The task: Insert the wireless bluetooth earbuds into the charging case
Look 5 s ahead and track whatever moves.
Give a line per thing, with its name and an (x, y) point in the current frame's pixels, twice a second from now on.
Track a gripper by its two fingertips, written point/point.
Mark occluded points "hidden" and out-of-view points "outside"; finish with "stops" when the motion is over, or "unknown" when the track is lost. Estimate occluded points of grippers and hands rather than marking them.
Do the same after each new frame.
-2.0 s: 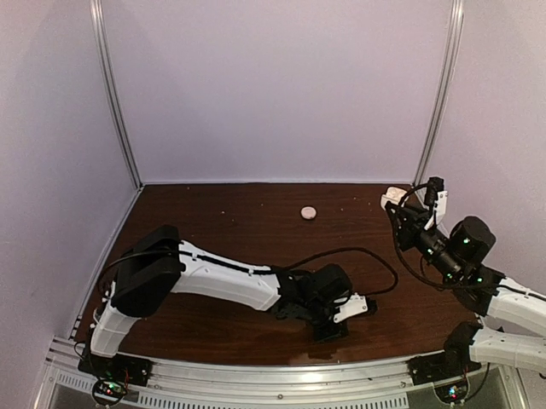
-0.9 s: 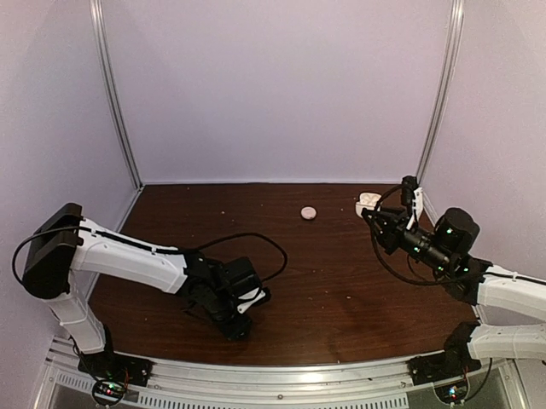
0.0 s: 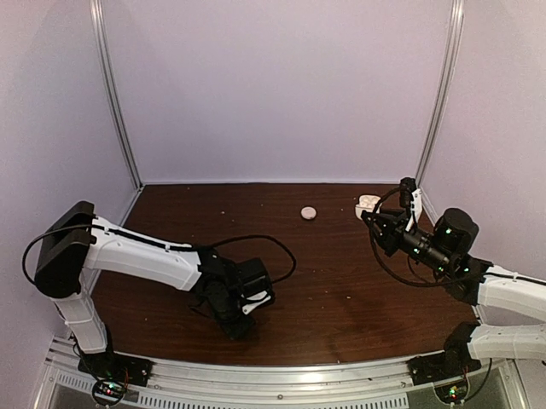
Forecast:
white earbud charging case: (368, 207) (368, 207) (364, 210) (349, 215) (321, 219) (308, 219) (306, 217) (309, 213) (313, 209) (314, 209) (318, 203)
white wireless earbud: hidden hidden hidden (264, 264) (286, 215) hidden hidden hidden hidden hidden hidden
robot's left gripper: (236, 331)/(242, 338) (236, 333)/(239, 337) (237, 325)/(241, 330) (263, 246)/(268, 250) (278, 192)/(283, 196) (303, 205)/(307, 209) (308, 208)/(312, 213) (309, 205)/(314, 209) (308, 200)/(313, 204) (315, 201)/(320, 206) (313, 198)/(320, 203)
robot's right gripper: (363, 214)/(368, 211) (363, 214)/(368, 211) (361, 214)/(366, 211) (349, 224)/(353, 220) (314, 230)/(319, 224) (299, 231)/(304, 223) (294, 228)/(300, 220) (297, 223)/(303, 216) (304, 217)/(310, 211) (302, 218)/(309, 212) (305, 214)/(312, 208)

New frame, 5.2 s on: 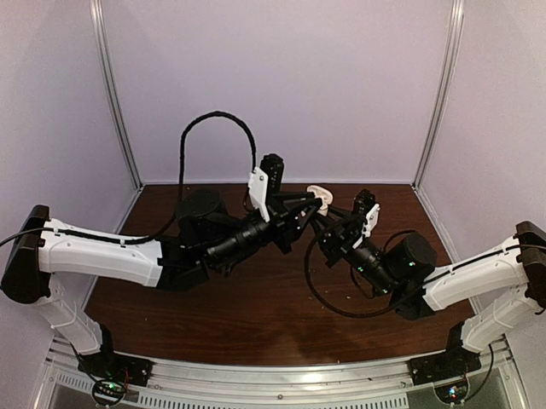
white earbud charging case: (320, 199) (319, 202) (321, 206) (320, 223) (315, 240) (311, 249) (311, 250) (308, 247) (302, 251) (295, 246) (284, 230)
white wireless earbud: hidden hidden (321, 211) (315, 224) hidden hidden hidden hidden hidden hidden hidden
robot's left gripper: (314, 197)/(320, 202) (315, 196)/(327, 205) (306, 190)/(327, 214) (287, 193)/(308, 234) (296, 220)/(305, 270) (310, 240)/(314, 292) (308, 240)/(316, 292) (291, 230)/(302, 273) (301, 241)/(307, 269) (302, 241)/(308, 267) (272, 219)/(283, 237)
robot's right gripper: (308, 210)/(315, 205) (307, 212)/(314, 207) (310, 219)/(317, 213) (317, 227)/(321, 219) (311, 254)/(312, 245) (309, 260)/(310, 250) (310, 257)/(310, 249) (306, 254)/(306, 248) (301, 259)/(301, 253) (302, 258)/(303, 250) (332, 222)/(343, 206)

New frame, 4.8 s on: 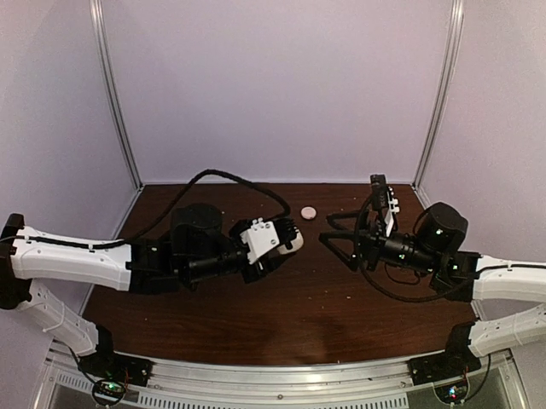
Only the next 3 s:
white earbud charging case: (290, 241) (276, 212) (286, 220) (283, 220) stops
robot's left gripper: (285, 231)/(294, 252) (270, 213)/(282, 222) (280, 222)/(291, 228) (275, 220)/(287, 224) (267, 205)/(291, 215) (241, 168)/(268, 177) (192, 217)/(219, 223)
robot's right gripper: (321, 235)/(328, 218) (343, 218)/(358, 205) (345, 227)/(363, 215) (343, 230)/(362, 219) (341, 220)/(363, 216) (351, 202)/(377, 203) (352, 216)/(379, 217)

